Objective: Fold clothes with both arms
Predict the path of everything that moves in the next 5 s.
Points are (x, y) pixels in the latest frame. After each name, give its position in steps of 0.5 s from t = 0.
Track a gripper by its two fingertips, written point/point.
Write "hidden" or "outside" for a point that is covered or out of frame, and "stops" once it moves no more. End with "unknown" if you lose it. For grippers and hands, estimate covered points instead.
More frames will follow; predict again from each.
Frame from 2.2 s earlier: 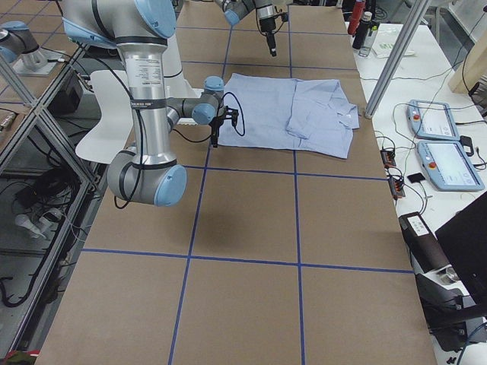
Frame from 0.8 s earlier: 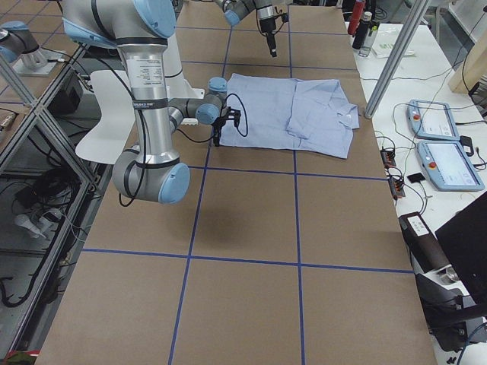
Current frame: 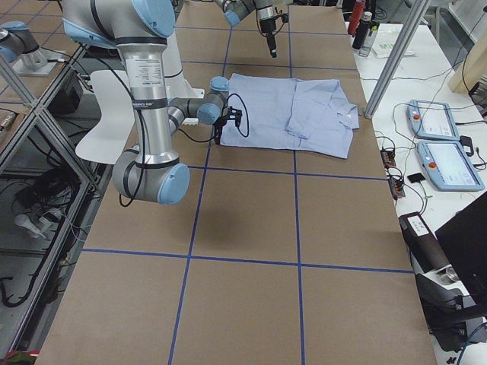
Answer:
robot's left gripper: (273, 56)/(275, 59) (273, 57)/(275, 59) (273, 57)/(275, 59) (273, 57)/(275, 59) (273, 57)/(275, 59) (268, 59)/(270, 62) (249, 70)/(251, 75) (240, 73)/(243, 80) (237, 75)/(239, 81) stops
robot's right gripper: (218, 139)/(218, 144) (218, 140)/(218, 145) (218, 141)/(217, 146) (218, 143)/(218, 144) (220, 141)/(220, 142) (223, 136)/(223, 137) (225, 133)/(225, 133) stops

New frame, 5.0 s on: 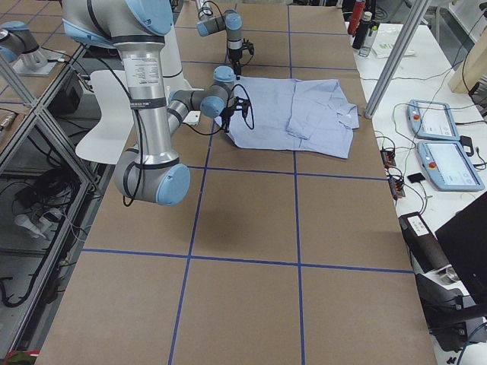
light blue shirt: (288, 115) (288, 115) (288, 115) (288, 115) (288, 115) (288, 114) (286, 113) (274, 108) (269, 105) (273, 107) (276, 108)
robot's left gripper: (236, 75)/(238, 80) (235, 74)/(237, 79) (234, 75)/(236, 80) (234, 76)/(236, 80) (234, 77)/(235, 79) (234, 77)/(234, 77) (232, 71)/(232, 71) (221, 63)/(221, 63) (208, 63)/(208, 63) (218, 60)/(218, 60) (243, 58)/(243, 58)
robot's right gripper: (227, 132)/(227, 132) (227, 132)/(227, 133) (227, 133)/(227, 133) (227, 133)/(227, 133) (227, 133)/(227, 133) (228, 132)/(228, 133) (226, 126)/(226, 126) (219, 118)/(219, 118) (207, 114)/(207, 114) (222, 118)/(222, 118) (245, 118)/(245, 118)

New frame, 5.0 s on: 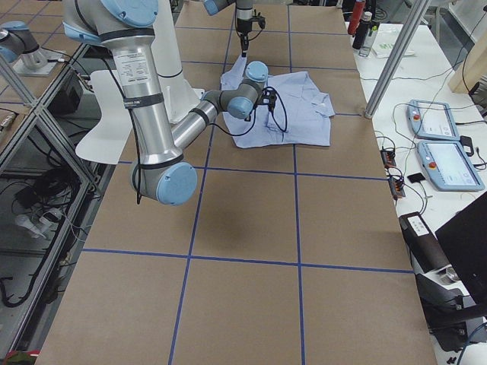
light blue shirt: (276, 108) (282, 108) (288, 107) (291, 107) (293, 107) stops
robot's left gripper: (245, 58)/(245, 58) (262, 56)/(262, 56) (278, 58)/(278, 58) (291, 59)/(291, 60) (298, 64)/(298, 64) (303, 64)/(303, 65) (305, 65)/(305, 65) (305, 65)/(305, 65) (305, 65)/(305, 65) (306, 65)/(307, 66) (308, 57)/(311, 63)
robot's right gripper: (247, 118)/(247, 119) (268, 121)/(268, 121) (289, 117)/(289, 117) (303, 117)/(303, 117) (311, 118)/(311, 118) (316, 121)/(316, 121) (317, 125)/(317, 125) (317, 127)/(317, 127) (317, 128)/(317, 128) (318, 127)/(317, 128) (320, 123)/(318, 135)

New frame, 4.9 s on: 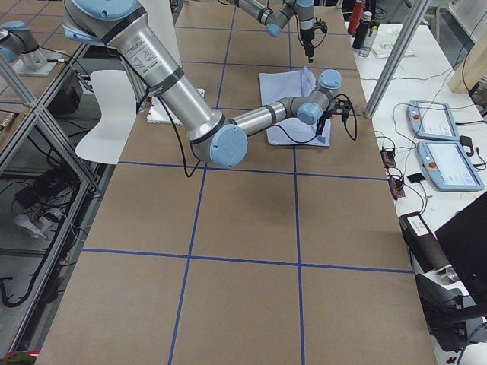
light blue shirt: (295, 107) (295, 107) (295, 107) (295, 107) (291, 110) (280, 118) (270, 126) (257, 131) (244, 132) (234, 132) (234, 132)
robot's left gripper: (307, 59)/(310, 64) (309, 55)/(312, 62) (308, 55)/(312, 62) (308, 55)/(312, 62) (308, 55)/(312, 62) (308, 55)/(312, 61) (309, 54)/(312, 60) (309, 53)/(312, 59) (305, 54)/(308, 59) (276, 72)/(277, 77) (255, 86)/(257, 92)
robot's right gripper: (320, 125)/(318, 133) (312, 120)/(310, 136) (286, 128)/(284, 144) (276, 133)/(275, 147) (275, 139)/(274, 144) (270, 137)/(270, 137) (225, 139)/(225, 139) (190, 127)/(190, 127) (194, 121)/(192, 125) (246, 97)/(239, 114) (261, 89)/(254, 107)

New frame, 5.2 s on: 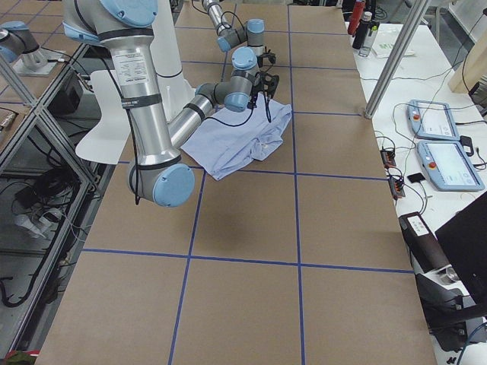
light blue shirt: (234, 132) (234, 132) (234, 132) (237, 131) (239, 130) (244, 127) (257, 123) (271, 118) (275, 117) stops
robot's left gripper: (254, 87)/(256, 93) (254, 87)/(256, 93) (252, 89)/(254, 94) (251, 92)/(252, 95) (251, 93)/(251, 93) (266, 88)/(266, 88) (295, 88)/(295, 88) (316, 88)/(316, 88) (322, 89)/(322, 89) (321, 85)/(325, 87) (313, 68)/(316, 71)
robot's right gripper: (262, 88)/(255, 106) (262, 88)/(255, 107) (262, 90)/(256, 108) (262, 91)/(256, 109) (263, 91)/(256, 109) (264, 91)/(257, 109) (268, 92)/(261, 110) (268, 92)/(262, 110) (269, 91)/(263, 109) (272, 97)/(268, 114) (278, 109)/(277, 124)

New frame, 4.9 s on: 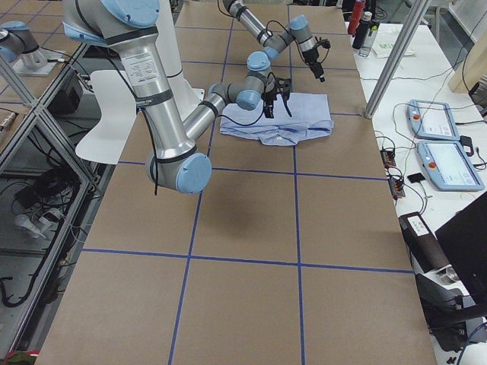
robot's left gripper: (315, 73)/(318, 76) (307, 56)/(309, 57) (303, 53)/(306, 54) (303, 53)/(305, 54) (302, 54)/(305, 54) (303, 53)/(305, 54) (300, 54)/(303, 54) (272, 66)/(276, 66) (243, 84)/(249, 84) (230, 91)/(236, 93) (224, 94)/(229, 97)
robot's right gripper: (277, 107)/(276, 122) (277, 114)/(279, 127) (271, 120)/(274, 131) (270, 126)/(275, 135) (275, 131)/(281, 140) (278, 143)/(286, 151) (277, 132)/(285, 143) (265, 117)/(271, 131) (259, 108)/(262, 123) (255, 107)/(256, 124) (254, 107)/(255, 123)

